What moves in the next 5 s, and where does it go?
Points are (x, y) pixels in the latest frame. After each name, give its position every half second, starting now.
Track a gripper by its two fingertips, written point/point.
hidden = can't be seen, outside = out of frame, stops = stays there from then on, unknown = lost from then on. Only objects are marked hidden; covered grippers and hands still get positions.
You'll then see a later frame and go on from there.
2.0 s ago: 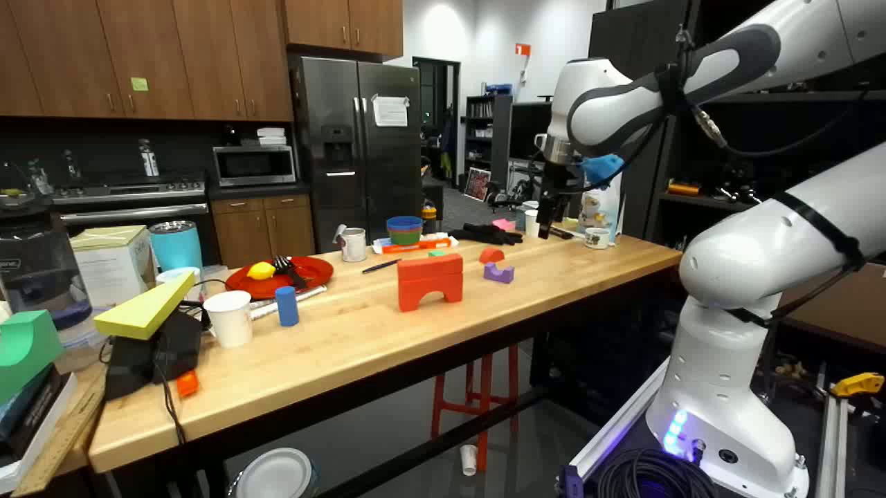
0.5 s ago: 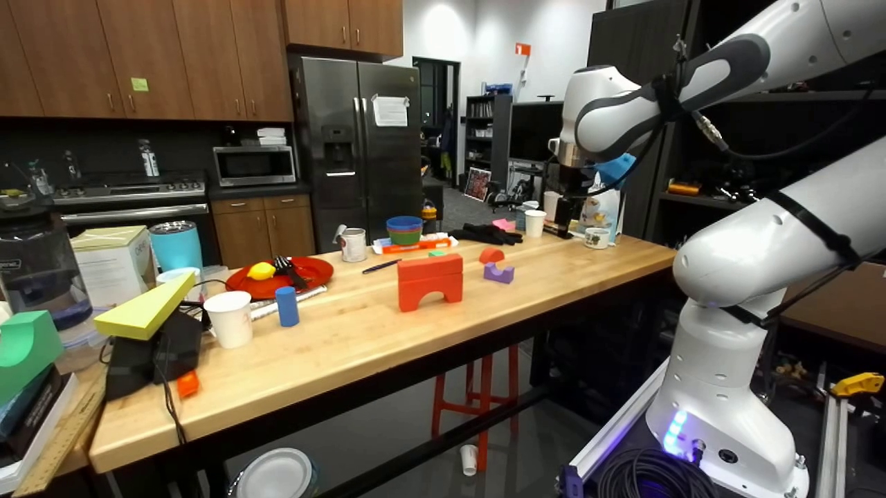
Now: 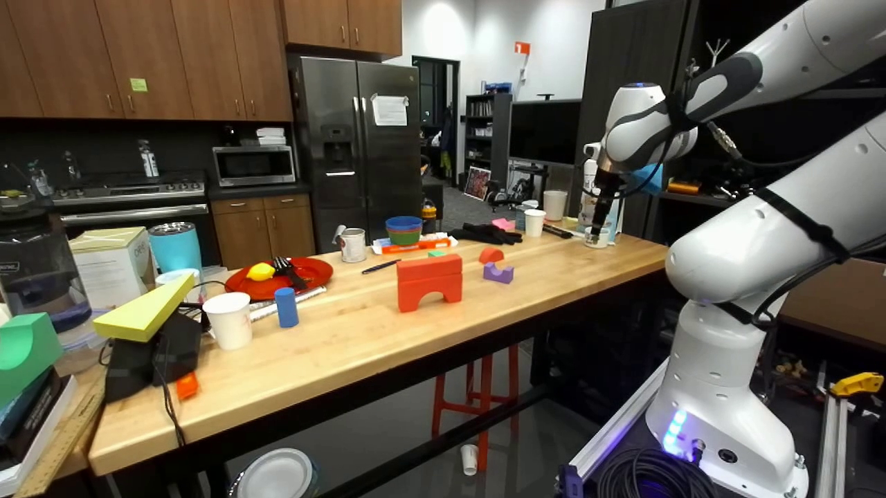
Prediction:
gripper: (599, 218)/(594, 235) (597, 219)/(593, 236) (567, 203)/(565, 221) (535, 219)/(535, 236) (528, 241)/(529, 255) (518, 244)/(518, 257) (516, 229)/(516, 243) (515, 232)/(514, 246) (511, 252)/(507, 261) (513, 261)/(508, 269) (510, 266)/(504, 273)

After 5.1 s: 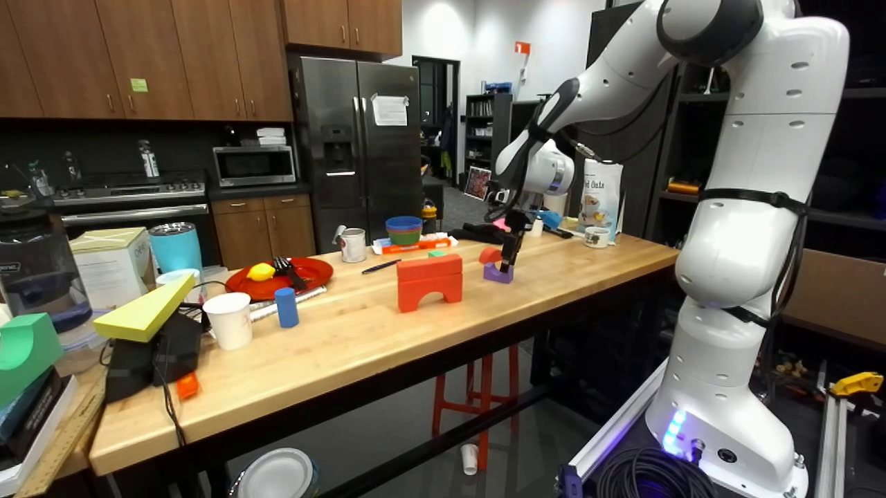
purple arch block: (498, 274) (498, 274) (497, 275) (496, 275) (496, 274) (500, 264) (505, 244) (500, 236) stops
gripper: (510, 267)/(504, 274) (510, 268)/(503, 274) (506, 274)/(502, 277) (503, 276)/(499, 279) (503, 273)/(499, 276) (508, 263)/(504, 266) (512, 243)/(509, 247) (508, 237)/(505, 243) (505, 238)/(503, 244) (513, 234)/(511, 240) (516, 235)/(514, 242)

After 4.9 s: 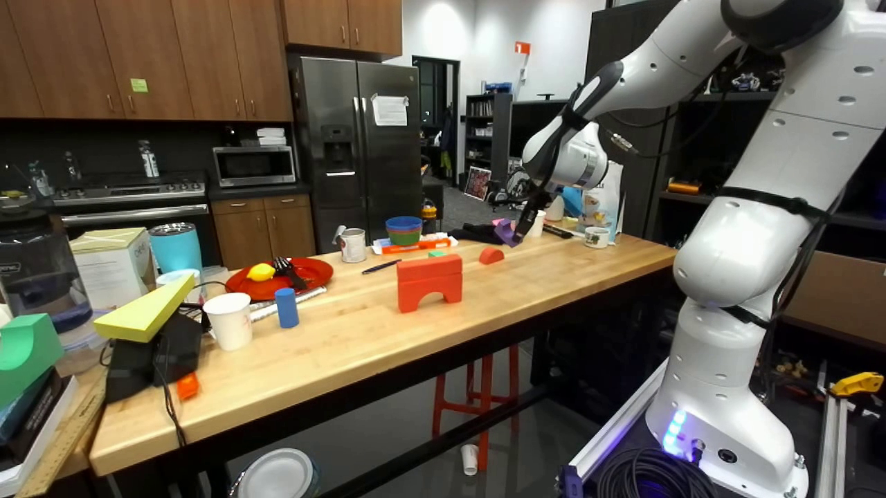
purple arch block: (505, 234) (499, 223) (491, 220) (479, 227) (471, 229) (467, 228) (462, 225) (457, 225) (452, 231) (452, 238) (448, 238)
gripper: (516, 235)/(515, 242) (509, 225)/(508, 232) (496, 219)/(496, 225) (484, 227)/(485, 233) (477, 229)/(479, 235) (475, 229)/(478, 235) (469, 222)/(473, 228) (464, 222)/(468, 229) (460, 233)/(465, 239) (459, 239)/(465, 244) (454, 237)/(460, 243)

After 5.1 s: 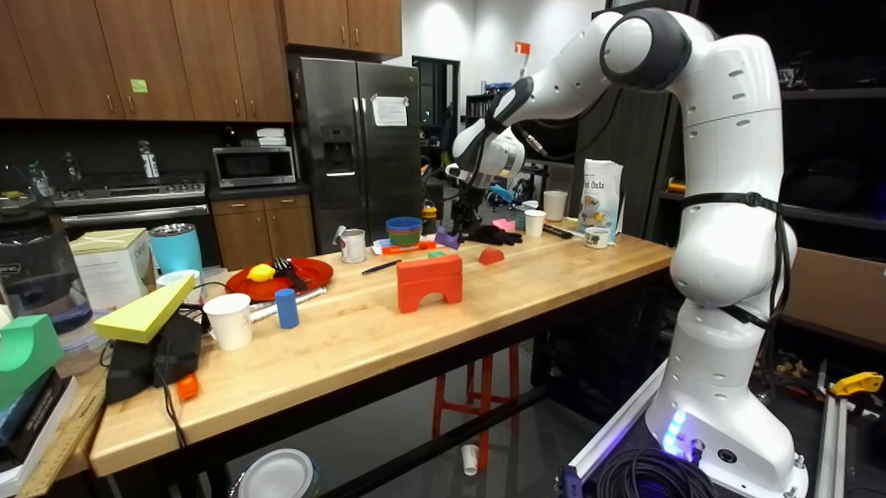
gripper: (454, 237)/(460, 243) (450, 239)/(456, 244) (447, 241)/(454, 247) (444, 236)/(458, 248) (445, 235)/(459, 248) (445, 235)/(460, 248) (449, 237)/(464, 249) (445, 238)/(461, 250) (443, 242)/(459, 254) (439, 242)/(456, 254) (432, 245)/(448, 258)

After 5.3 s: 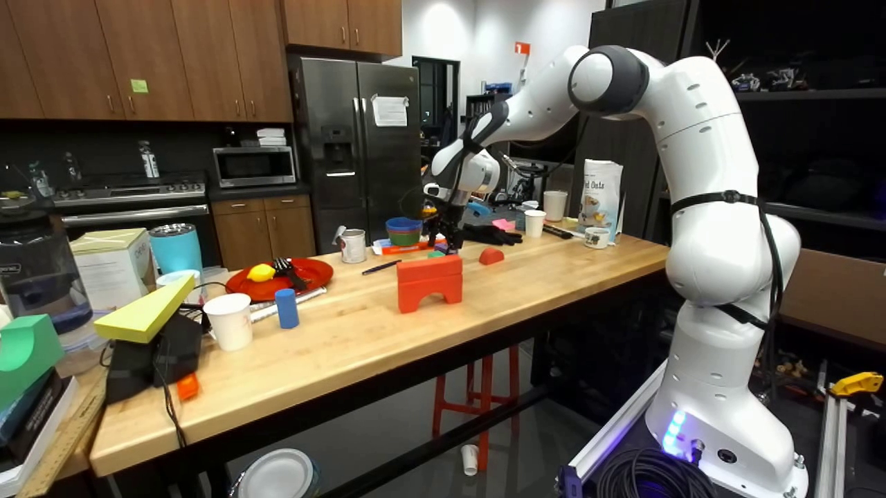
small green block: (438, 257) (438, 257) (439, 257) (443, 256) (457, 250) (463, 242) (468, 238) (471, 236) (475, 231) (477, 230) (470, 230)
gripper: (431, 247)/(447, 259) (427, 252)/(443, 264) (427, 256)/(440, 266) (430, 255)/(443, 264) (445, 247)/(457, 256) (451, 238)/(463, 248) (459, 233)/(470, 243) (460, 232)/(470, 244) (465, 228)/(473, 241) stops

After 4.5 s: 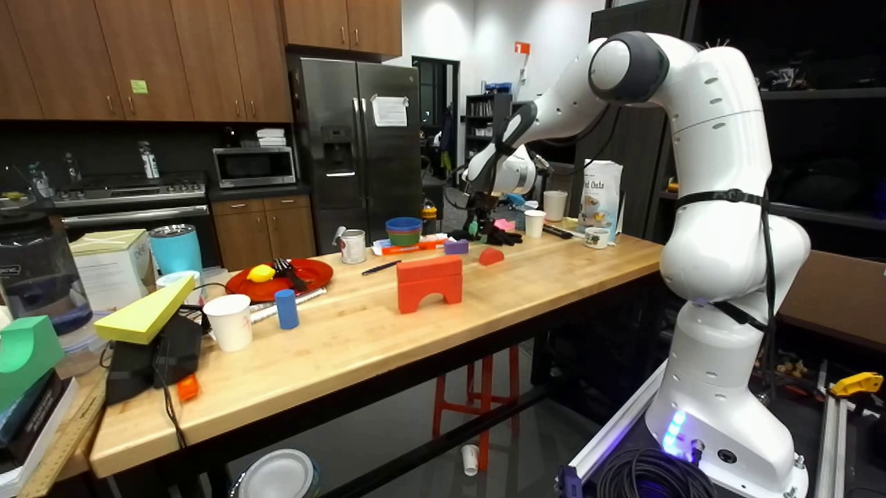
small green block: (478, 230) (469, 230) (463, 232) (465, 236) (466, 238) (466, 238) (465, 238) (463, 244) stops
gripper: (468, 226)/(476, 239) (461, 222)/(469, 236) (452, 225)/(460, 239) (455, 230)/(463, 244) (458, 228)/(465, 242) (460, 223)/(467, 238) (458, 227)/(465, 242) (453, 229)/(462, 248) (453, 231)/(462, 249) (453, 230)/(462, 249) (465, 226)/(473, 245)

